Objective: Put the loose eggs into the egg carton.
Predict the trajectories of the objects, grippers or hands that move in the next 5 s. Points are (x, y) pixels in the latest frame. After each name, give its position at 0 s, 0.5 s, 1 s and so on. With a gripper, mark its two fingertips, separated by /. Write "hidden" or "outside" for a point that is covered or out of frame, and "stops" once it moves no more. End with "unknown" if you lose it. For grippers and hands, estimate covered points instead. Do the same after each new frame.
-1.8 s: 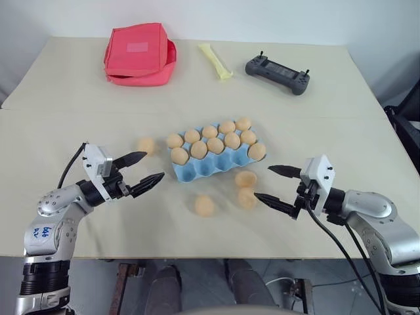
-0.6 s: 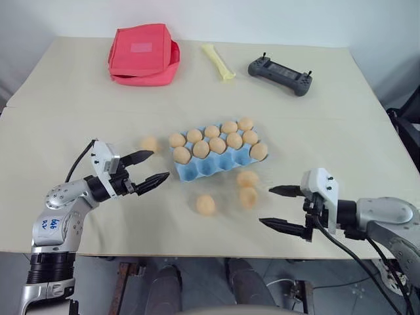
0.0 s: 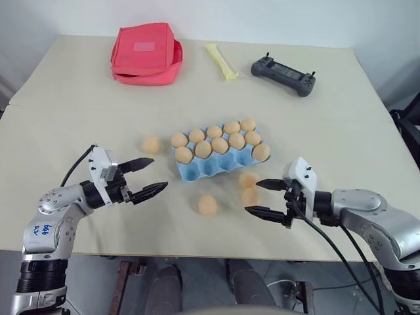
brown egg: (250, 197) (243, 199) (252, 190) (260, 182) (255, 158) (247, 156) (242, 155) stops
right gripper: (256, 183)/(244, 208) (250, 190)/(237, 211) (256, 183)/(244, 200) (261, 175)/(251, 189) (261, 151)/(248, 165) (261, 144)/(246, 162) (267, 152)/(251, 173) (255, 160)/(241, 180) (244, 168)/(231, 188) (244, 174)/(237, 182) (258, 171)/(251, 180)

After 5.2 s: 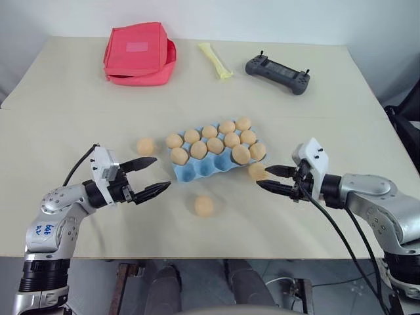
brown egg: (258, 172) (257, 176) (261, 174) (235, 159) (222, 158) stops
left gripper: (157, 159)/(171, 182) (157, 159)/(171, 183) (156, 159)/(170, 183) (158, 158)/(171, 182) (153, 163)/(168, 186) (152, 168)/(167, 190) (159, 174)/(175, 198) (178, 180)/(193, 205) (196, 185)/(211, 213) (205, 187)/(218, 215) (211, 195)/(220, 220)
right gripper: (264, 169)/(256, 182) (270, 165)/(255, 182) (264, 165)/(251, 179) (236, 150)/(223, 164) (214, 143)/(202, 163) (228, 142)/(216, 168) (245, 160)/(238, 188) (249, 171)/(245, 200) (253, 182)/(253, 212) (252, 180)/(251, 210) (251, 178)/(248, 208)

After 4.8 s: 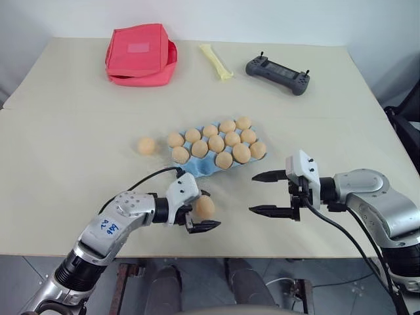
brown egg: (205, 207) (207, 205) (206, 168) (207, 158) (209, 165) stops
brown egg: (146, 146) (146, 146) (149, 145) (150, 145) hidden (152, 144) (151, 144) (149, 143) (149, 136) (170, 153) (187, 169)
left gripper: (211, 194)/(221, 223) (211, 196)/(219, 215) (208, 158)/(219, 175) (203, 145)/(218, 165) (190, 154)/(206, 177) (134, 151)/(156, 169) (129, 142)/(150, 157) (146, 135)/(163, 147) (152, 128)/(168, 138) (175, 145)/(188, 158) (191, 146)/(203, 166)
right gripper: (251, 179)/(249, 209) (251, 178)/(247, 207) (253, 178)/(249, 207) (255, 177)/(250, 206) (256, 175)/(251, 205) (257, 171)/(252, 200) stops

